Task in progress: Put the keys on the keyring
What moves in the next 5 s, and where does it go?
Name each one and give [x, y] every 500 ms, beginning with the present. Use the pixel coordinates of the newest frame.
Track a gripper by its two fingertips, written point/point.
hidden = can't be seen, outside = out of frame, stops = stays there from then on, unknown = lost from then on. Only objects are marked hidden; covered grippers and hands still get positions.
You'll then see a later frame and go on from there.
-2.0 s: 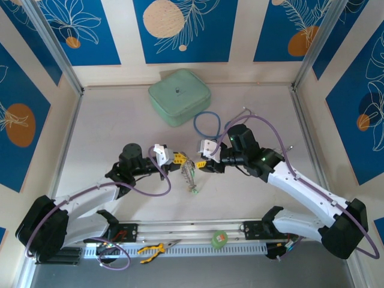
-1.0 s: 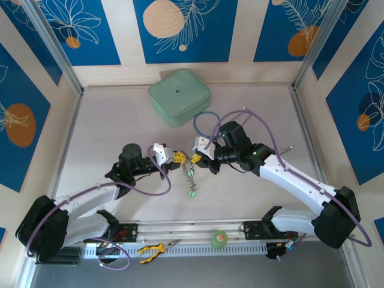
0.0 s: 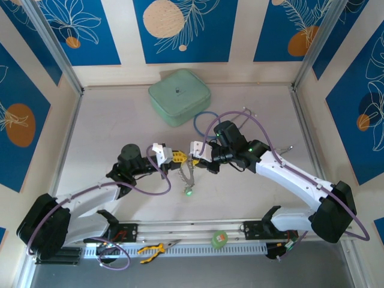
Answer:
robot's right gripper: [194, 162]/[194, 161] [199, 157]/[200, 148] [191, 159]/[192, 152] [191, 160]/[191, 155] [191, 160]/[191, 156] [191, 162]/[191, 158] [193, 160]/[193, 160] [190, 161]/[190, 161] [192, 162]/[192, 155] [192, 164]/[192, 158] [192, 163]/[192, 159]

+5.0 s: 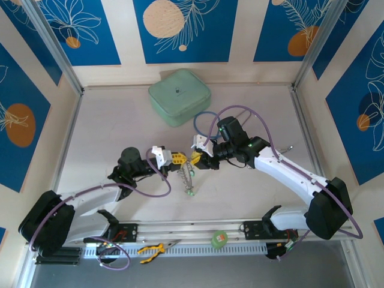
robot's right gripper: [192, 163]/[192, 159] [192, 162]/[192, 161] [194, 163]/[194, 157] [197, 159]/[198, 152] [198, 161]/[199, 155] [193, 164]/[193, 158] [192, 161]/[192, 161] [193, 161]/[193, 161] [191, 164]/[191, 163] [196, 164]/[197, 158] [191, 173]/[193, 164]

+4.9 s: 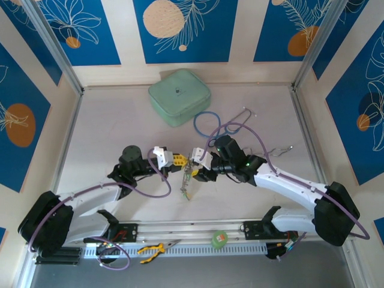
large metal keyring with tagged keys: [187, 175] [186, 176] [187, 175] [188, 175] [189, 177] [190, 178] [191, 177] [191, 175] [186, 169] [147, 171] [148, 172]
robot's left gripper: [187, 161]/[187, 161] [187, 160]/[187, 160] [187, 160]/[187, 160] [188, 160]/[188, 160] [188, 161]/[188, 161] [188, 163]/[188, 163] [189, 163]/[189, 163] [183, 150]/[188, 167] [130, 133]/[154, 141] [92, 143]/[117, 138] [90, 148]/[114, 140]
robot's right gripper: [192, 173]/[194, 164] [188, 171]/[191, 162] [188, 168]/[191, 160] [190, 164]/[191, 162] [196, 165]/[196, 165] [197, 166]/[197, 165] [195, 161]/[195, 161] [195, 159]/[195, 159] [187, 153]/[188, 153] [138, 154]/[138, 153] [169, 162]/[169, 162]

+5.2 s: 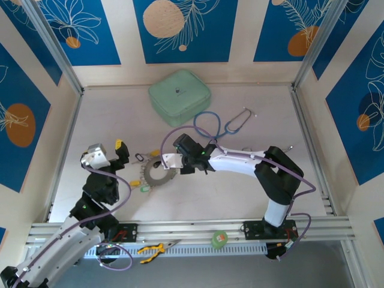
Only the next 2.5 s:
large metal keyring with tagged keys: [158, 172] [170, 171] [178, 171] stops
robot's left gripper: [93, 148]/[117, 140] [99, 147]/[123, 141] [102, 143]/[127, 139] [103, 143]/[126, 142] [112, 142]/[133, 143] [112, 137]/[133, 137]
robot's right gripper: [179, 162]/[179, 162] [201, 166]/[201, 166] [222, 165]/[223, 158] [248, 142]/[255, 141] [245, 137]/[251, 136] [246, 136]/[252, 135]

